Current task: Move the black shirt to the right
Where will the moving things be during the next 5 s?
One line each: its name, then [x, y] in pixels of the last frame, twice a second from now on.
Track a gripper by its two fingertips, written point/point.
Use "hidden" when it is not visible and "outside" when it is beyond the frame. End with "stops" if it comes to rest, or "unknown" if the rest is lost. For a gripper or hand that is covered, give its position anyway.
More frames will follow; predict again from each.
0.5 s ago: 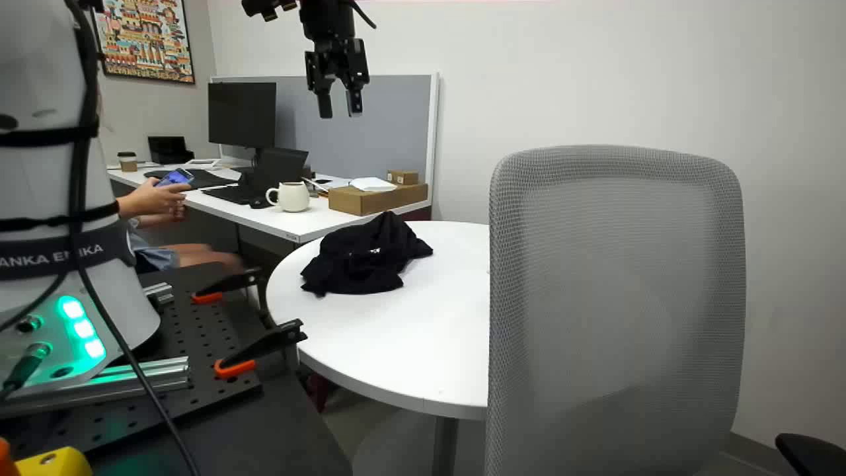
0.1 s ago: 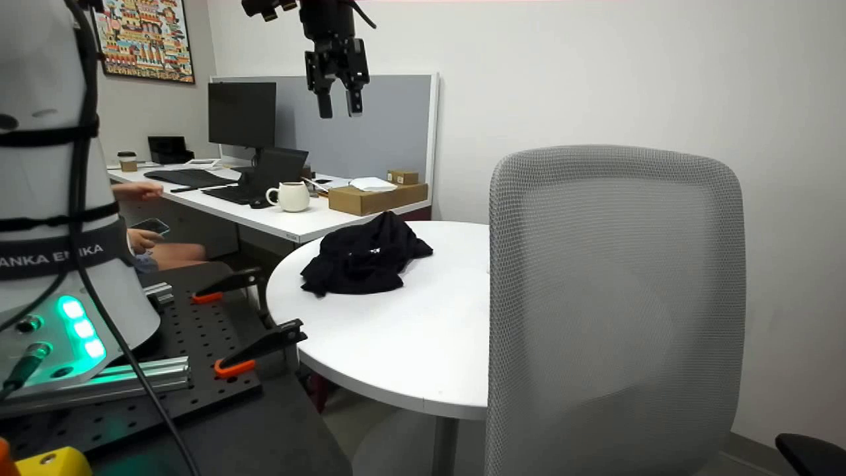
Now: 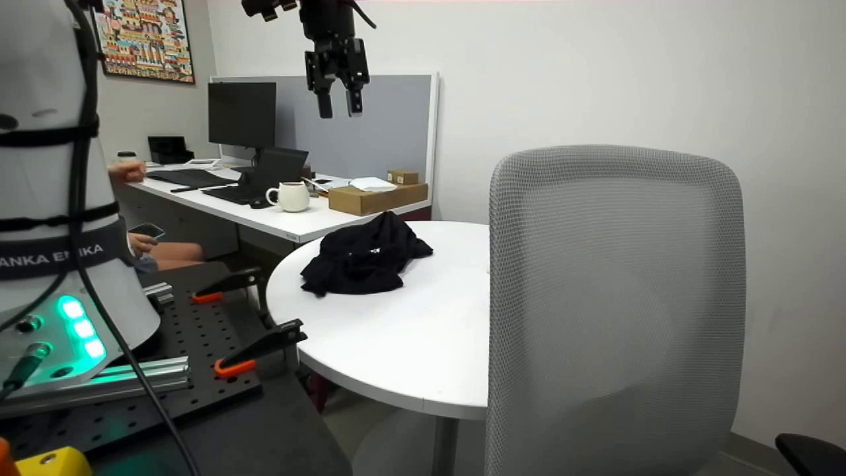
black shirt: [365, 255] [365, 255] [365, 255] [365, 256] [365, 257] [365, 258] [366, 259] [366, 260] [391, 239] [403, 194] [383, 142]
gripper: [358, 118]/[331, 120] [374, 139]/[345, 139] [401, 179]/[370, 178] [419, 219]/[389, 215] [414, 246]/[386, 237] [406, 260]/[378, 250] [393, 265]/[381, 261] [393, 258]/[391, 257] [411, 193]/[409, 193] [412, 99]/[410, 99] outside

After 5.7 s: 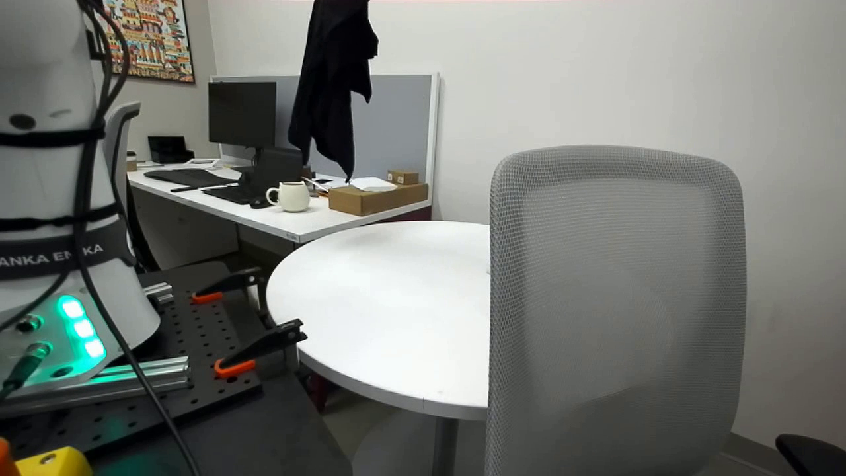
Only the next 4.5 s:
black shirt: [332, 66] [407, 106] [420, 151] [427, 197] [419, 230] [406, 274] [395, 311] stops
gripper: outside outside [446, 27]/[445, 28] [436, 100]/[435, 101] [417, 174]/[415, 175] [404, 227]/[395, 228] [412, 226]/[383, 231] [398, 173]/[370, 178] [360, 149]/[335, 154] [360, 149]/[335, 155]

